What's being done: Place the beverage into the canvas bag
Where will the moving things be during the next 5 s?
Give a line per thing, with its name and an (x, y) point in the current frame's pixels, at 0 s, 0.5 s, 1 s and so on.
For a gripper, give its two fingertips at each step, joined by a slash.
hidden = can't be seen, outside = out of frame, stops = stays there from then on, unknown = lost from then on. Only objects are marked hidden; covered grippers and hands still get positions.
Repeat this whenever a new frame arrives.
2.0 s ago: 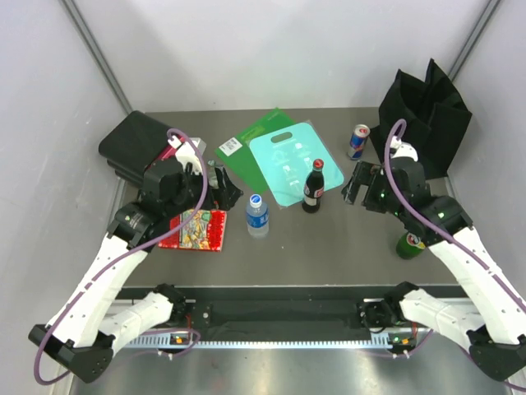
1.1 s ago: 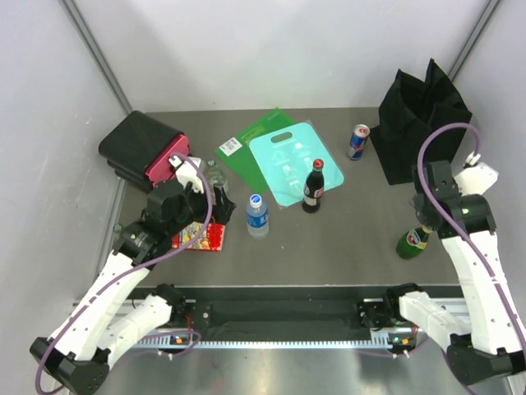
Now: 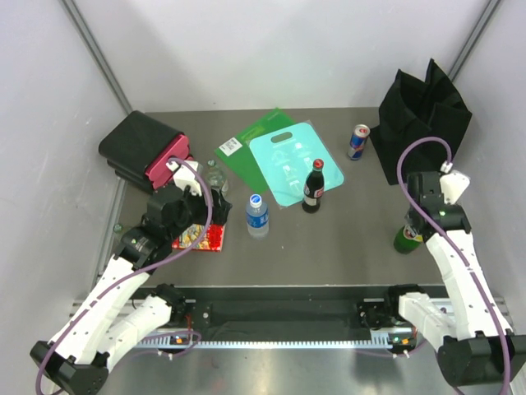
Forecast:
green glass bottle: (410, 236) (389, 215) (375, 203) (372, 200) (380, 187) (386, 138) (406, 94) (430, 81) (415, 90) (410, 106) hidden
robot's right gripper: (423, 218)/(429, 222) (389, 186)/(397, 187) (369, 179)/(388, 181) (376, 179)/(383, 179) (383, 171)/(392, 171) (391, 113)/(401, 114) (417, 59)/(427, 60) (444, 45)/(454, 47) (422, 62)/(430, 62) (409, 86)/(417, 86) (405, 96)/(413, 96)

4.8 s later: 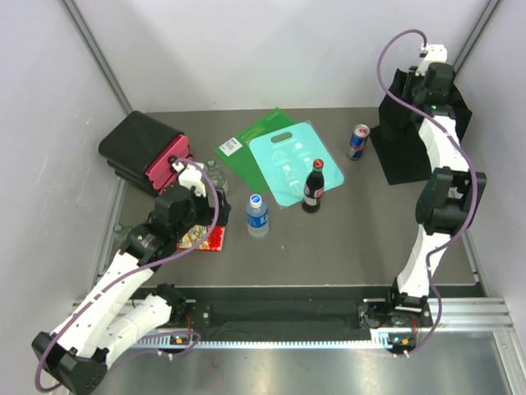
robot's right gripper: (408, 88)/(416, 88) (401, 106)/(409, 106) (401, 110)/(408, 110) (398, 107)/(410, 108) (404, 94)/(421, 96) (418, 70)/(441, 74) (354, 113)/(385, 110) (306, 150)/(330, 142) (308, 167)/(323, 163) (310, 170)/(322, 166) (314, 166)/(321, 164)

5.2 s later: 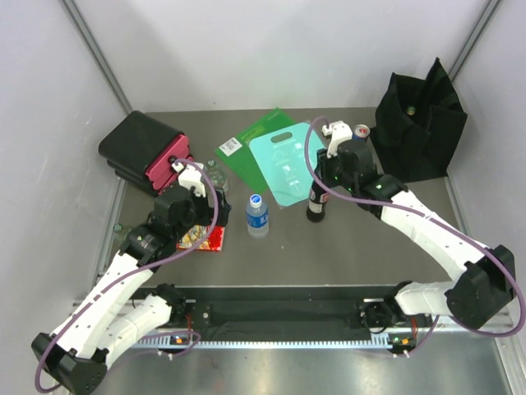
cola bottle with red cap: (319, 196) (345, 160) (372, 123) (410, 84) (426, 72) (430, 52) (439, 72) (446, 97) (439, 116) (428, 119) hidden
robot's right gripper: (317, 170)/(325, 167) (330, 148)/(338, 145) (379, 90)/(389, 88) (431, 49)/(441, 50) (441, 37)/(451, 38) (457, 12)/(468, 13) (462, 41)/(472, 42) (469, 55)/(480, 56) (455, 80)/(464, 81) (436, 90)/(444, 91) (431, 97)/(440, 97)

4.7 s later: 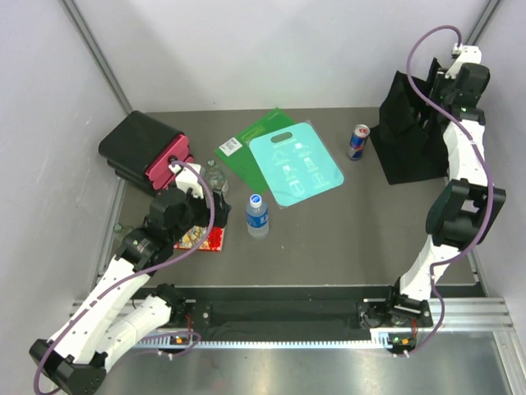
robot's right gripper: (434, 93)/(442, 94) (431, 97)/(439, 98) (429, 101)/(437, 102) (429, 101)/(437, 102) (427, 100)/(438, 102) (438, 85)/(455, 89) (423, 80)/(440, 84) (354, 122)/(374, 125) (351, 119)/(374, 126) (348, 135)/(368, 140) (350, 133)/(364, 136)

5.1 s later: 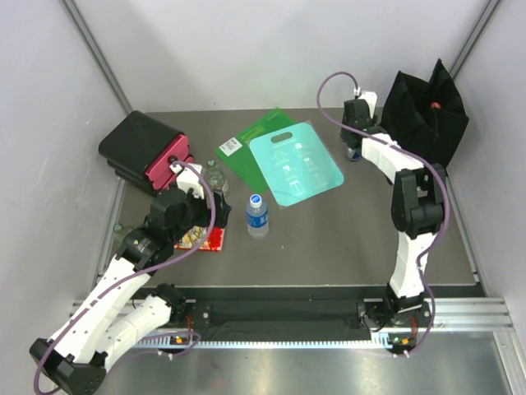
blue and silver Red Bull can: (356, 145) (352, 122) (410, 85) (437, 76) (431, 87) (434, 101) (440, 112) hidden hidden hidden hidden
robot's right gripper: (349, 135)/(363, 137) (347, 112)/(363, 112) (412, 64)/(430, 67) (450, 57)/(469, 62) (434, 75)/(451, 80) (432, 95)/(450, 100) (441, 103)/(459, 108) (420, 106)/(436, 110) (415, 107)/(431, 110) (405, 102)/(422, 103) (405, 108)/(422, 109)

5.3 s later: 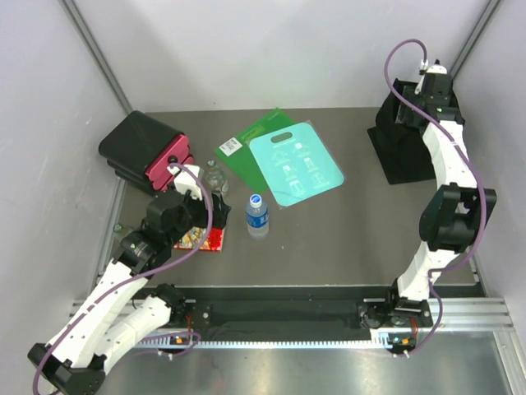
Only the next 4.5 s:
robot's left gripper: (201, 200)/(229, 206) (201, 200)/(229, 206) (201, 200)/(229, 206) (201, 200)/(229, 206) (200, 200)/(229, 206) (198, 200)/(227, 205) (190, 204)/(219, 209) (183, 207)/(213, 211) stops
robot's right gripper: (403, 118)/(419, 119) (404, 123)/(419, 126) (401, 126)/(416, 129) (400, 125)/(419, 129) (408, 115)/(427, 119) (400, 103)/(422, 106) (299, 171)/(315, 163) (239, 203)/(257, 191) (241, 210)/(259, 198) (241, 209)/(259, 197)

